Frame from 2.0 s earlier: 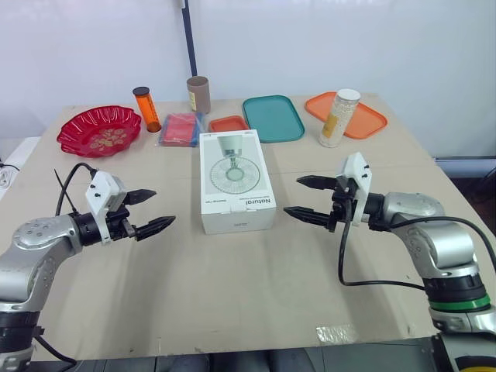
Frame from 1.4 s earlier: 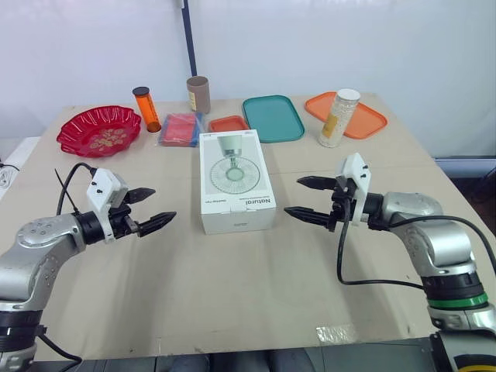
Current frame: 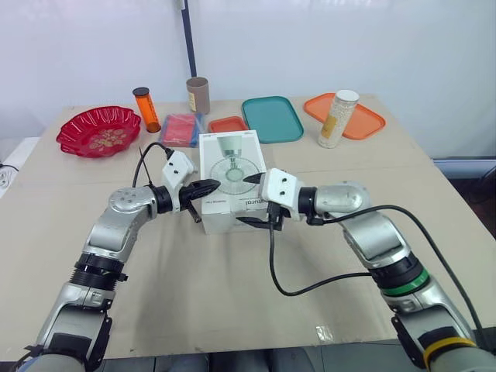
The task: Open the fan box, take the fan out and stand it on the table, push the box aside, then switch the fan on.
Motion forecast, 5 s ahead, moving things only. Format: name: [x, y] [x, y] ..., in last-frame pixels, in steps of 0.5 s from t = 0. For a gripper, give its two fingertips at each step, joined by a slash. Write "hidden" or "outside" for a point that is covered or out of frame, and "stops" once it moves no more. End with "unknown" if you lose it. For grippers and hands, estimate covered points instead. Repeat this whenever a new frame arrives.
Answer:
left gripper: [220, 182]/[220, 184] [219, 184]/[219, 187] [221, 186]/[221, 188] [222, 188]/[222, 190] [220, 187]/[220, 190] [218, 186]/[218, 188] [214, 186]/[214, 188] [206, 187]/[206, 190] [196, 187]/[196, 190] [197, 184]/[197, 186] [213, 187]/[213, 189]
right gripper: [243, 180]/[236, 218] [243, 177]/[234, 212] [253, 168]/[241, 203] [262, 185]/[252, 220] [265, 216]/[261, 254] [272, 235]/[271, 273] [276, 226]/[271, 258] [262, 209]/[256, 240] [252, 193]/[243, 222] [254, 187]/[240, 212] [252, 195]/[242, 215]

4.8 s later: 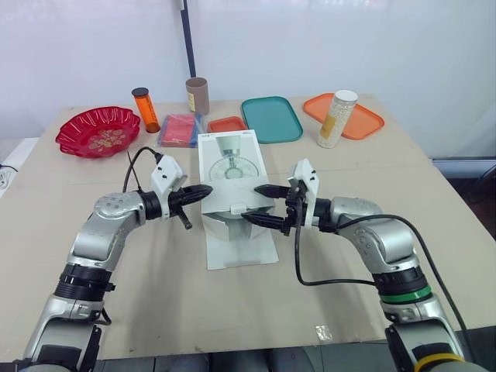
left gripper: [212, 187]/[212, 189] [213, 186]/[213, 189] [213, 186]/[213, 188] [214, 186]/[214, 188] [214, 186]/[214, 189] [211, 187]/[211, 189] [207, 187]/[207, 189] [206, 187]/[206, 190] [204, 188]/[204, 191] [202, 188]/[202, 190] [225, 214]/[225, 216]
right gripper: [253, 189]/[240, 215] [250, 203]/[245, 215] [255, 217]/[255, 220] [275, 222]/[275, 225] [286, 212]/[286, 214] [278, 206]/[278, 209] [269, 209]/[269, 211] [269, 214]/[269, 217] [261, 201]/[261, 204] [253, 188]/[253, 191] [251, 188]/[251, 191]

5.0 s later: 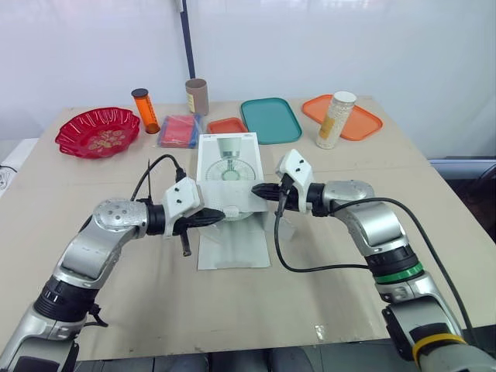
left gripper: [225, 214]/[225, 216] [198, 229]/[198, 231] [188, 219]/[188, 221] [191, 208]/[191, 210] [194, 216]/[194, 219] [196, 231]/[196, 233] [207, 237]/[208, 239] [221, 241]/[223, 243] [232, 243]/[234, 245] [229, 240]/[231, 242] [232, 232]/[233, 234]
right gripper: [251, 188]/[251, 191] [250, 189]/[250, 191] [250, 189]/[250, 191] [249, 189]/[249, 191] [248, 190]/[248, 192] [246, 191]/[246, 193] [248, 192]/[248, 194] [250, 192]/[250, 194] [250, 192]/[250, 194] [242, 189]/[242, 191] [238, 185]/[238, 188]

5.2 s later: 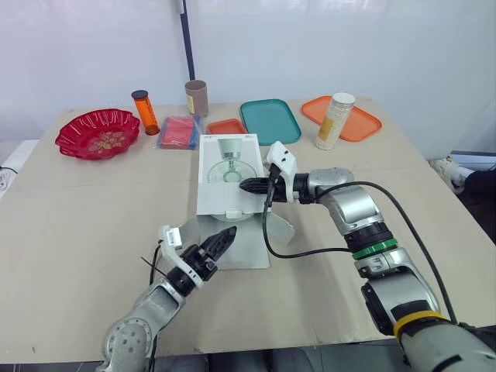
white cardboard fan box: [232, 194] [232, 194] [233, 194] [234, 192] [235, 191] [232, 193] [227, 197] [226, 201] stops
mint green desk fan: [232, 189] [232, 189] [233, 189] [235, 188] [236, 186] [233, 190] [228, 199] [226, 207] [225, 218] [225, 228] [225, 232]
left gripper: [236, 226]/[236, 229] [239, 225]/[240, 227] [240, 220]/[242, 223] [239, 217]/[241, 220] [238, 214]/[240, 218] [235, 219]/[237, 222] [229, 233]/[231, 236] [226, 246]/[228, 249] [226, 261]/[228, 264] [222, 273]/[223, 276] [207, 267]/[208, 270]

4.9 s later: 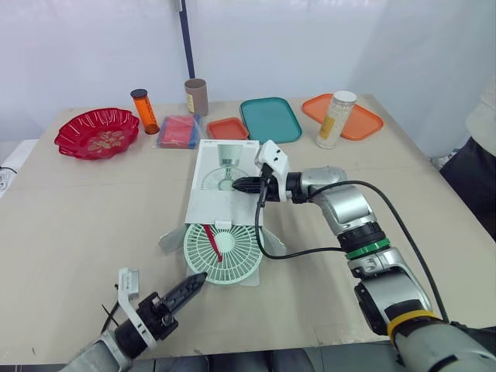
mint green desk fan: [225, 232] [225, 232] [224, 239] [222, 245] [220, 252] [220, 256] [221, 257] [222, 259] [220, 268] [215, 268] [215, 268]
left gripper: [206, 272]/[207, 275] [211, 246]/[212, 250] [208, 256]/[210, 259] [200, 266]/[202, 270] [192, 277]/[194, 280] [191, 276]/[192, 279] [193, 268]/[194, 271] [195, 260]/[196, 263] [192, 271]/[192, 274] [171, 267]/[175, 276] [141, 260]/[160, 298]
right gripper: [232, 184]/[232, 186] [231, 182]/[231, 184] [230, 181]/[230, 184] [246, 170]/[241, 184] [261, 159]/[253, 184] [267, 160]/[258, 192] [266, 170]/[259, 205] [266, 180]/[260, 218] [266, 184]/[262, 222] [265, 191]/[264, 231] [263, 205]/[264, 248]

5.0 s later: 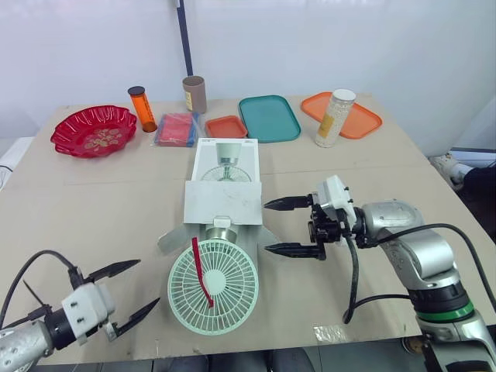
mint green desk fan: [215, 268] [215, 268] [215, 268] [216, 267] [226, 266] [228, 266] [222, 267] [224, 267] [212, 276] [203, 278] [181, 289]
left gripper: [141, 260]/[160, 298] [148, 266]/[156, 299] [160, 273]/[164, 300] [180, 273]/[183, 298] [199, 270]/[200, 286] [202, 270]/[201, 286] [206, 274]/[204, 295] [207, 277]/[204, 294] [192, 285]/[187, 312] [181, 278]/[178, 321] [152, 292]/[153, 339]
right gripper: [263, 205]/[264, 248] [261, 208]/[261, 249] [269, 219]/[270, 261] [289, 239]/[295, 286] [285, 230]/[290, 277] [284, 228]/[288, 274] [284, 229]/[288, 274] [284, 227]/[287, 273] [281, 226]/[286, 272] [274, 226]/[280, 271] [266, 226]/[275, 273]

